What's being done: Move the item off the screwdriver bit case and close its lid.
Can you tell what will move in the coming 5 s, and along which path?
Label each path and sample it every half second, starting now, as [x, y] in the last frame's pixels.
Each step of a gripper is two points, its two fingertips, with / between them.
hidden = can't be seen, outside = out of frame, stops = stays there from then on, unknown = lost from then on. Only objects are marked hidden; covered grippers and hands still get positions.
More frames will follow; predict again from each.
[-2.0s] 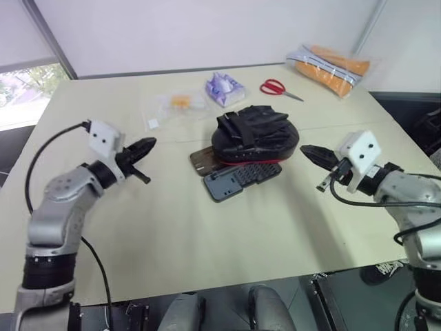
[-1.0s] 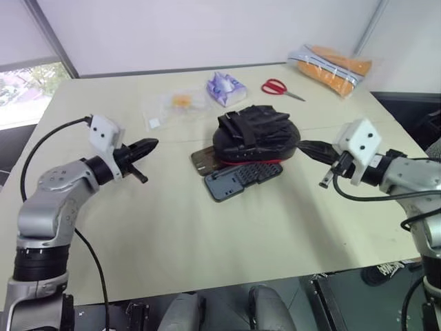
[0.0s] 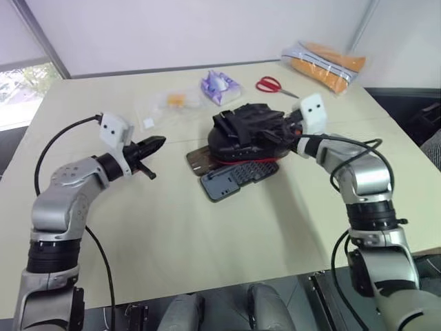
black and red boxing mitt: [251, 133] [251, 133] [251, 133] [251, 133] [251, 133] [251, 133] [248, 134] [249, 133] [339, 103] [378, 133] [388, 147]
left gripper: [165, 137]/[165, 140] [165, 139]/[165, 142] [165, 137]/[165, 139] [168, 137]/[168, 140] [168, 139]/[168, 141] [168, 141]/[168, 144] [167, 141]/[167, 144] [167, 141]/[167, 143] [170, 140]/[170, 143] [172, 140]/[172, 143] [174, 141]/[174, 143]
right gripper: [259, 132]/[277, 114] [257, 127]/[268, 115] [265, 120]/[270, 115] [288, 107]/[294, 104] [252, 123]/[265, 109] [248, 128]/[263, 112] [254, 126]/[258, 120] [256, 123]/[260, 119] [341, 89]/[345, 87] [376, 119]/[380, 117] [367, 126]/[380, 119]

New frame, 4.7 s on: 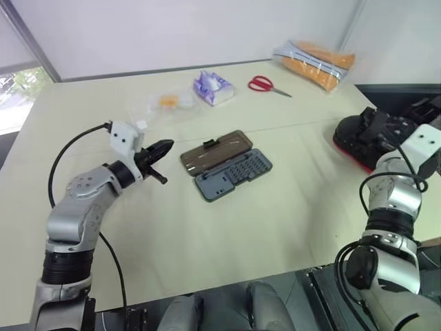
screwdriver bit case: [229, 166] [229, 166] [229, 166] [229, 166] [226, 166] [223, 165] [227, 169] [236, 181] [239, 187] [239, 194] [239, 198]
right gripper: [380, 134]/[385, 131] [359, 120]/[376, 112] [314, 113]/[337, 98] [245, 120]/[264, 101] [236, 139]/[243, 124] [236, 143]/[238, 134] [244, 151]/[243, 147] [257, 164]/[256, 160] [264, 172]/[264, 169] [265, 177]/[264, 175] [265, 181]/[265, 178]

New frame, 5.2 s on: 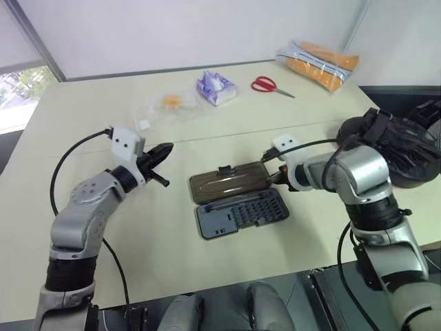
screwdriver bit case: [238, 199] [239, 202] [243, 204] [247, 208] [245, 211] stops
left gripper: [173, 143]/[173, 146] [173, 143]/[173, 146] [173, 143]/[173, 146] [173, 143]/[173, 146] [175, 144]/[175, 147] [188, 154]/[188, 157] [213, 203]/[212, 206] [218, 222]/[217, 225] [216, 228]/[216, 231] [215, 235]/[215, 237] [215, 235]/[214, 238]
right gripper: [265, 181]/[265, 179] [267, 183]/[266, 181] [271, 186]/[271, 184] [276, 191]/[275, 188] [274, 194]/[274, 177] [264, 177]/[277, 153] [253, 159]/[274, 138] [246, 161]/[264, 141] [245, 171]/[257, 150] [243, 181]/[250, 159] [243, 181]/[246, 168]

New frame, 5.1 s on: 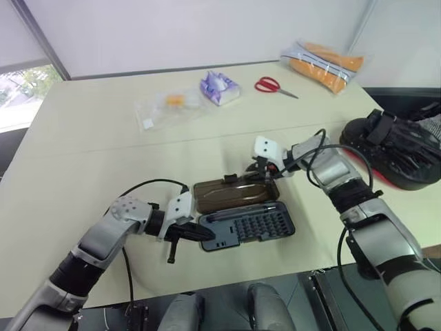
screwdriver bit case: [244, 211] [243, 210] [240, 211] [238, 211] [237, 196] [234, 193] [236, 196] [241, 200] [244, 208] [248, 215] [248, 215]
left gripper: [215, 235]/[214, 238] [216, 234]/[215, 237] [214, 230]/[214, 233] [213, 222]/[212, 226] [200, 184]/[200, 187] [172, 146]/[172, 148] [203, 177]/[203, 180] [212, 178]/[212, 181] [225, 188]/[224, 191] [236, 212]/[234, 215] [237, 199]/[236, 201]
right gripper: [243, 180]/[245, 170] [243, 181]/[244, 176] [242, 182]/[243, 177] [242, 182]/[243, 177] [245, 170]/[245, 166] [243, 159]/[243, 154] [245, 161]/[245, 157] [263, 180]/[264, 144] [301, 191]/[309, 154] [294, 187]/[304, 151] [273, 204]/[279, 182]

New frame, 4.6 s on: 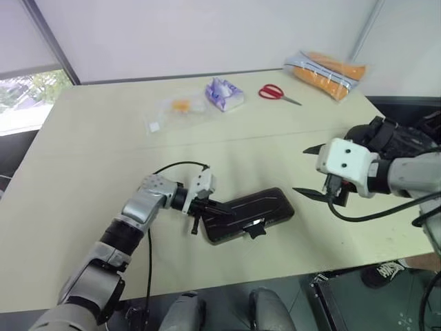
left gripper: [236, 212]/[234, 215] [238, 195]/[237, 198] [241, 184]/[240, 187] [250, 194]/[249, 197] [250, 196]/[249, 199] [251, 196]/[249, 199] [252, 197]/[250, 200] [251, 197]/[250, 200] [247, 195]/[246, 198] stops
right gripper: [292, 188]/[302, 152] [268, 208]/[273, 190] [248, 225]/[249, 221] [245, 231]/[246, 228] [246, 231]/[247, 228] [251, 236]/[252, 233] [257, 241]/[258, 238] [259, 243]/[260, 240] [250, 234]/[250, 230] stops

